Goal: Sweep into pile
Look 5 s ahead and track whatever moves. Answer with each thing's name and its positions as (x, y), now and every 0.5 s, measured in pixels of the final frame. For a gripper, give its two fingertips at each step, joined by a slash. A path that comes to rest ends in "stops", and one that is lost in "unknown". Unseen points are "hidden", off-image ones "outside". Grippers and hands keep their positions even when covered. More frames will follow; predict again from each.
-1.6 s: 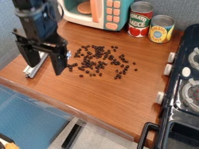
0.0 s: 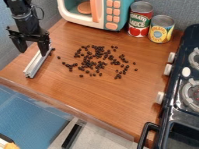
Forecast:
silver aluminium bar: (38, 61) (38, 61) (38, 61) (38, 57) (53, 48) (91, 41) (124, 46) (141, 48) (145, 54) (144, 59) (137, 61)
black robot gripper: (23, 52)/(44, 56) (25, 58)/(45, 61) (28, 62)/(46, 65) (31, 58)/(45, 61) (47, 50)/(59, 51) (85, 44)/(98, 44) (117, 49)/(130, 48) (134, 50)/(147, 50) (138, 57)/(150, 56) (137, 62)/(150, 61) (130, 64)/(142, 63)

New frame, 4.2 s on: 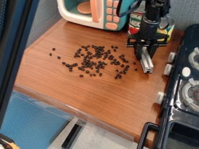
silver aluminium bar: (145, 57) (143, 61) (130, 61) (119, 58) (104, 54) (88, 51) (70, 51) (66, 52) (81, 50) (107, 58) (122, 76)
dark coffee beans: (97, 60) (97, 60) (96, 60) (94, 60) (89, 60) (80, 60) (68, 61) (65, 62) stops
black robot gripper: (138, 60)/(151, 59) (136, 63)/(149, 62) (123, 64)/(136, 63) (112, 62)/(125, 60) (98, 57)/(110, 55) (82, 54)/(94, 52) (65, 55)/(77, 52) (61, 56)/(72, 52) (76, 55)/(87, 51) (102, 63)/(114, 59) (116, 80)/(129, 77)

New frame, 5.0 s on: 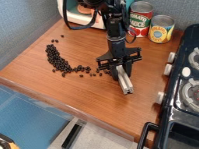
silver aluminium bar: (122, 76) (127, 80) (132, 81) (129, 80) (117, 77) (99, 70) (78, 62) (66, 60) (64, 61) (81, 61) (94, 59)
dark coffee beans: (64, 62) (64, 62) (64, 62) (64, 62) (63, 61) (62, 61) (59, 60) (54, 60) (51, 60) stops
black robot gripper: (116, 80)/(129, 77) (120, 83)/(134, 81) (126, 84)/(140, 83) (122, 83)/(136, 82) (111, 79)/(124, 79) (93, 71)/(106, 72) (72, 63)/(84, 64) (60, 60)/(72, 61) (58, 62)/(70, 63) (75, 64)/(87, 63) (88, 63)/(100, 61)

